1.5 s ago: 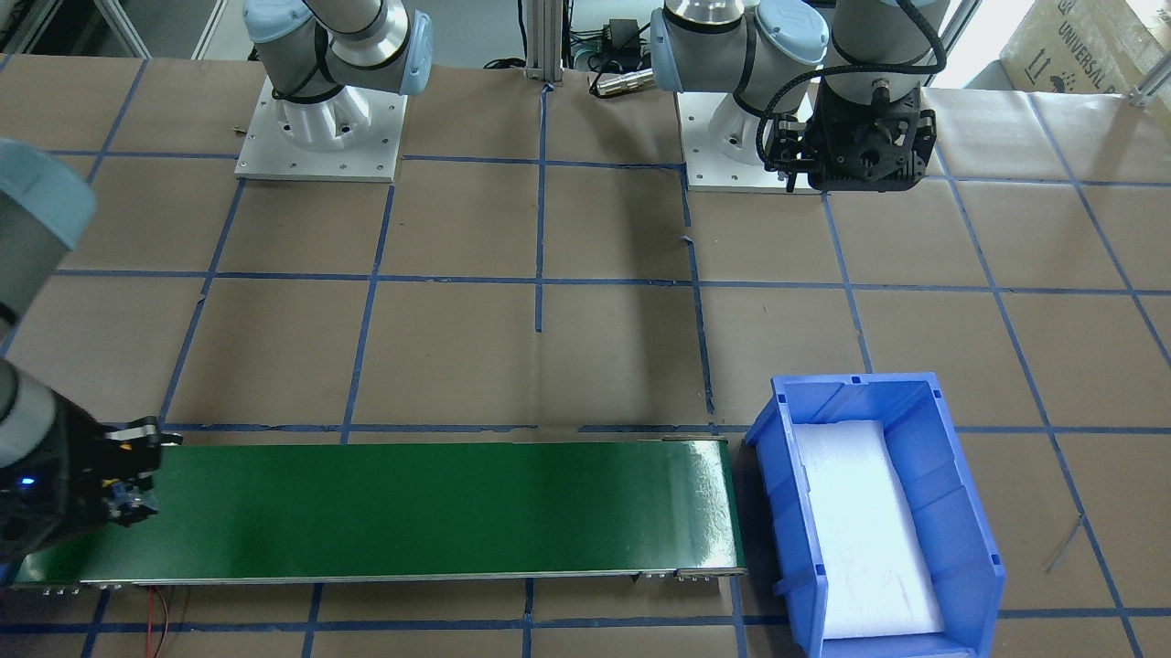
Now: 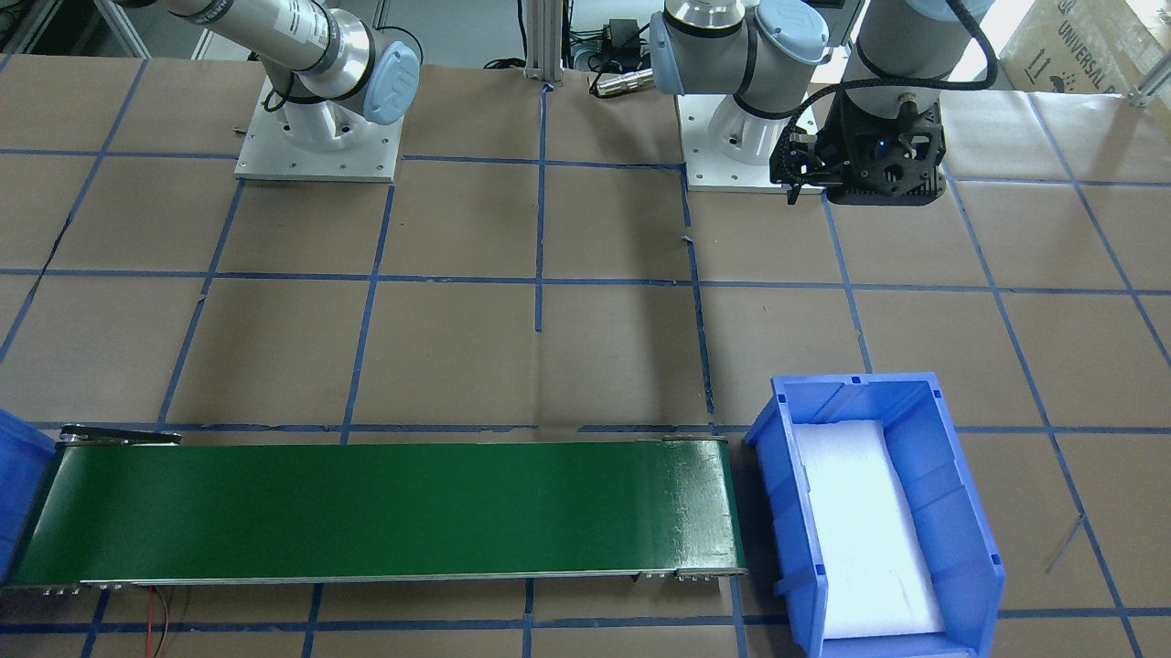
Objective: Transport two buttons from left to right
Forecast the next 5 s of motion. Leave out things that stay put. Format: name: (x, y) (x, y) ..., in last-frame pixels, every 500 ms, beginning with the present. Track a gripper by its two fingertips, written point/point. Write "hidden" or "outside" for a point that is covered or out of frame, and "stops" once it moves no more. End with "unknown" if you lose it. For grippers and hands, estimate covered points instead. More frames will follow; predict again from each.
robot's left gripper: (875, 201)/(793, 200) (862, 205)/(782, 208) (837, 213)/(760, 215) (861, 228)/(781, 231) (877, 241)/(795, 246) (880, 256)/(798, 261) (866, 265)/(784, 267) stops
robot's right gripper: outside outside outside outside outside outside outside outside (11, 592)/outside (212, 572)/(96, 600) (317, 455)/(211, 472)

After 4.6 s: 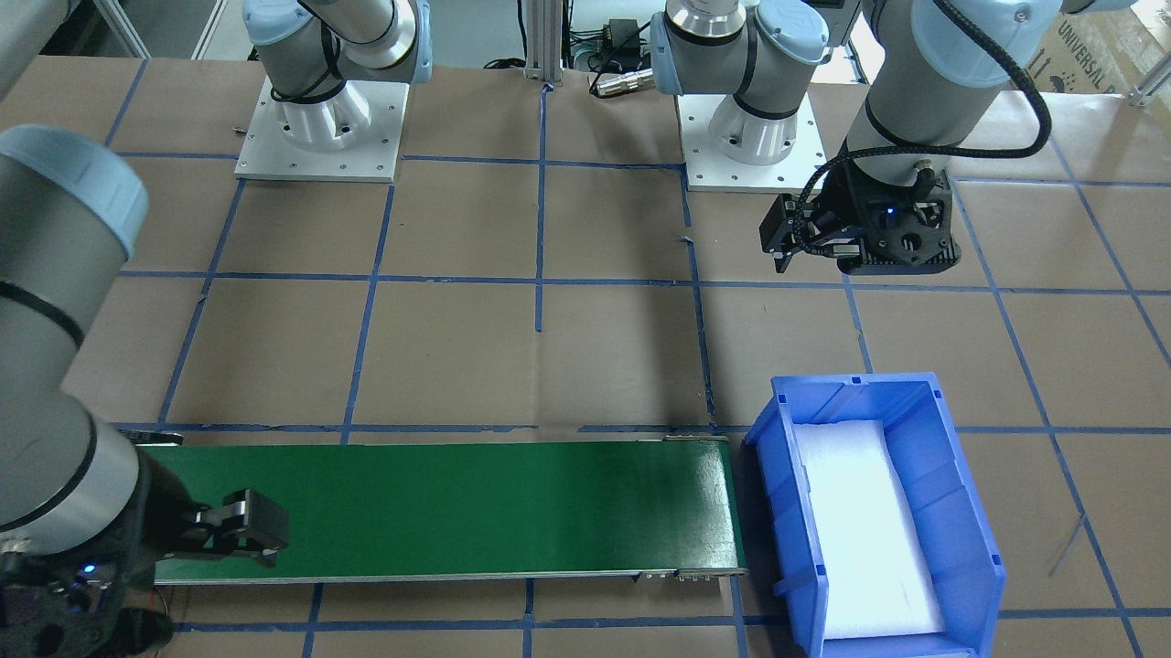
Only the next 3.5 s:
robot's right gripper: (254, 558)/(140, 582) (321, 409)/(217, 424) (325, 254)/(225, 264) (329, 188)/(233, 197) (326, 188)/(230, 196) (309, 204)/(210, 211) (306, 214)/(207, 221) (301, 218)/(201, 223)

